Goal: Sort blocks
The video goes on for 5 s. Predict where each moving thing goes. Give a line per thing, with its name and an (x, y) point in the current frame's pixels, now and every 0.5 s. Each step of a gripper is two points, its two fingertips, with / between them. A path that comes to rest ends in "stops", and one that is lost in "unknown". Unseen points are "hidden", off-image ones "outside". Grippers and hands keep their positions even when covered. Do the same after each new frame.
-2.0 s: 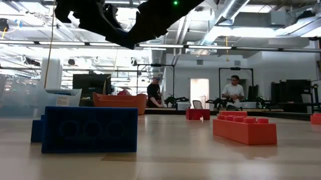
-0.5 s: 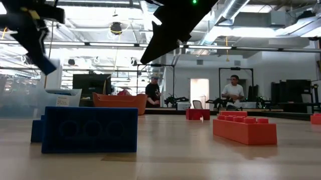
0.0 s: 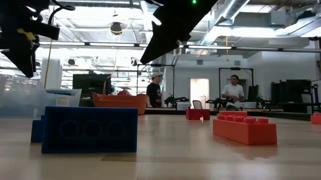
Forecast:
dark red arch block: (198, 114) (198, 114) (198, 114) (198, 114) (198, 114) (197, 113) (194, 108) (152, 57) (138, 35) (135, 38) (133, 38)
robot's left gripper: (32, 70)/(29, 76) (83, 50)/(83, 51) (117, 21)/(121, 19) (107, 38)/(109, 40) (99, 29)/(100, 27) (99, 30)/(100, 28) (98, 34)/(96, 31) (104, 38)/(97, 38) (126, 33)/(118, 43) (134, 29)/(124, 43) (136, 34)/(131, 42)
robot's right gripper: (143, 63)/(148, 60) (144, 65)/(149, 61) (185, 84)/(187, 75) (202, 87)/(202, 84) (200, 104)/(198, 101) (201, 116)/(198, 112) (205, 118)/(204, 116) (152, 63)/(153, 65) (140, 34)/(141, 42) (138, 40)/(139, 49) (136, 37)/(137, 48)

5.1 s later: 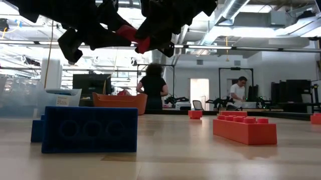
dark red arch block: (133, 38) (132, 46) (99, 58) (75, 66) hidden hidden hidden hidden hidden hidden hidden
small red toy brick: (195, 114) (195, 114) (195, 114) (195, 114) (195, 114) (195, 114) (195, 114) (197, 114) (199, 114) (191, 107) (170, 86)
robot's left gripper: (136, 34)/(131, 42) (134, 41)/(131, 48) (96, 50)/(99, 54) (67, 75)/(72, 77) (79, 79)/(84, 81) (98, 60)/(102, 58) (101, 56)/(103, 54) (99, 58)/(102, 56) (97, 61)/(99, 59) (95, 63)/(97, 61) (103, 58)/(101, 57)
robot's right gripper: (134, 36)/(137, 48) (158, 31)/(162, 46) (179, 33)/(184, 39) (207, 43)/(209, 46) (209, 45)/(211, 46) (192, 69)/(197, 69) (189, 93)/(198, 93) (188, 113)/(199, 111) (195, 119)/(205, 116) (193, 116)/(197, 115) (160, 76)/(164, 77)

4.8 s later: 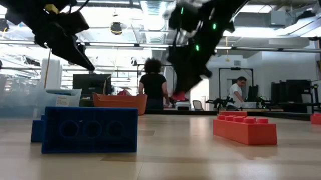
small red toy brick: (179, 95) (157, 71) (154, 66) (143, 73) (134, 80) hidden hidden hidden hidden hidden hidden
robot's left gripper: (94, 68)/(90, 67) (108, 51)/(107, 48) (113, 32)/(116, 32) (108, 36)/(113, 36) (104, 45)/(108, 48) (103, 33)/(108, 36) (105, 38)/(110, 40) (103, 47)/(108, 49) (103, 47)/(108, 49) (107, 46)/(110, 48) (110, 43)/(112, 45)
robot's right gripper: (175, 96)/(179, 96) (154, 73)/(158, 73) (152, 65)/(154, 66) (142, 61)/(143, 62) (132, 82)/(134, 82) (131, 82)/(134, 82) (135, 83)/(139, 84) (158, 90)/(162, 90) (172, 54)/(176, 55) (177, 52)/(182, 52) (213, 92)/(214, 89)

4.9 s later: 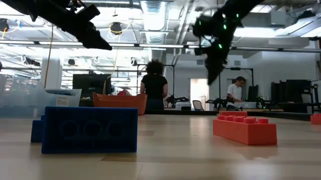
flat wooden block: hidden hidden hidden hidden hidden (202, 89) (163, 55) (145, 29) (136, 9) (135, 2) (135, 2)
robot's left gripper: (109, 45)/(111, 48) (110, 43)/(113, 45) (107, 49)/(109, 52) (107, 49)/(109, 52) (107, 49)/(109, 52) (113, 44)/(114, 45) (127, 52)/(129, 51) (138, 47)/(138, 44) (144, 20)/(143, 17) (143, 11)/(144, 8) (144, 11)/(144, 10)
robot's right gripper: (208, 86)/(210, 83) (227, 111)/(226, 107) (232, 113)/(230, 111) (232, 117)/(228, 114) (232, 119)/(230, 118) (202, 94)/(201, 94) (159, 47)/(159, 48) (139, 11)/(139, 12) outside outside outside/(135, 2)

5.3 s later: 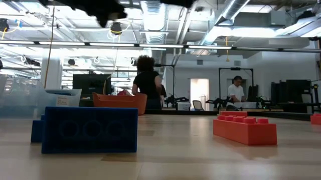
flat wooden block: hidden (43, 11) (2, 21) hidden hidden hidden hidden hidden hidden hidden hidden
blue toy brick: (90, 129) (90, 129) (90, 129) (90, 129) (90, 129) (90, 129) (90, 129) (90, 129) (94, 114) (122, 37) (113, 33)
robot's left gripper: (127, 15)/(125, 11) outside outside outside outside (8, 31)/outside (50, 26)/(34, 21) (52, 26)/(38, 22) (52, 26)/(37, 21) (70, 32)/(54, 28) (95, 43)/(81, 38)
robot's right gripper: outside/(160, 2) (182, 34)/(183, 42) (182, 33)/(184, 40) (183, 30)/(185, 38) (185, 18)/(187, 29) (141, 34)/(147, 47) (95, 36)/(114, 62) (107, 122)/(124, 117) (121, 127)/(127, 124) (141, 44)/(145, 46) (129, 38)/(133, 40)

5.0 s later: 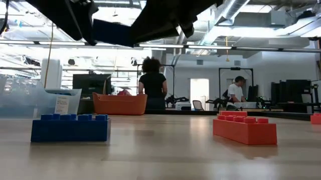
blue toy brick: (113, 33) (107, 21) (88, 27) (51, 64) hidden hidden hidden hidden hidden hidden hidden
blue toy brick: (71, 129) (71, 129) (71, 129) (71, 129) (71, 129) (71, 129) (73, 120) (69, 119) hidden (112, 116) (112, 116)
robot's left gripper: (95, 43)/(81, 38) (110, 34)/(98, 27) (99, 38)/(95, 37) (44, 66)/(41, 67) (34, 78)/(23, 83) (39, 69)/(27, 72) (44, 63)/(33, 64) (42, 63)/(30, 64) (50, 64)/(33, 61) stops
robot's right gripper: (129, 38)/(133, 40) (119, 25)/(124, 28) (118, 25)/(127, 29) (148, 46)/(158, 51) (124, 31)/(135, 47) (64, 97)/(86, 98) (69, 133)/(91, 125) (76, 138)/(92, 131) (86, 132)/(95, 128) (96, 79)/(109, 81) (91, 92)/(111, 91)

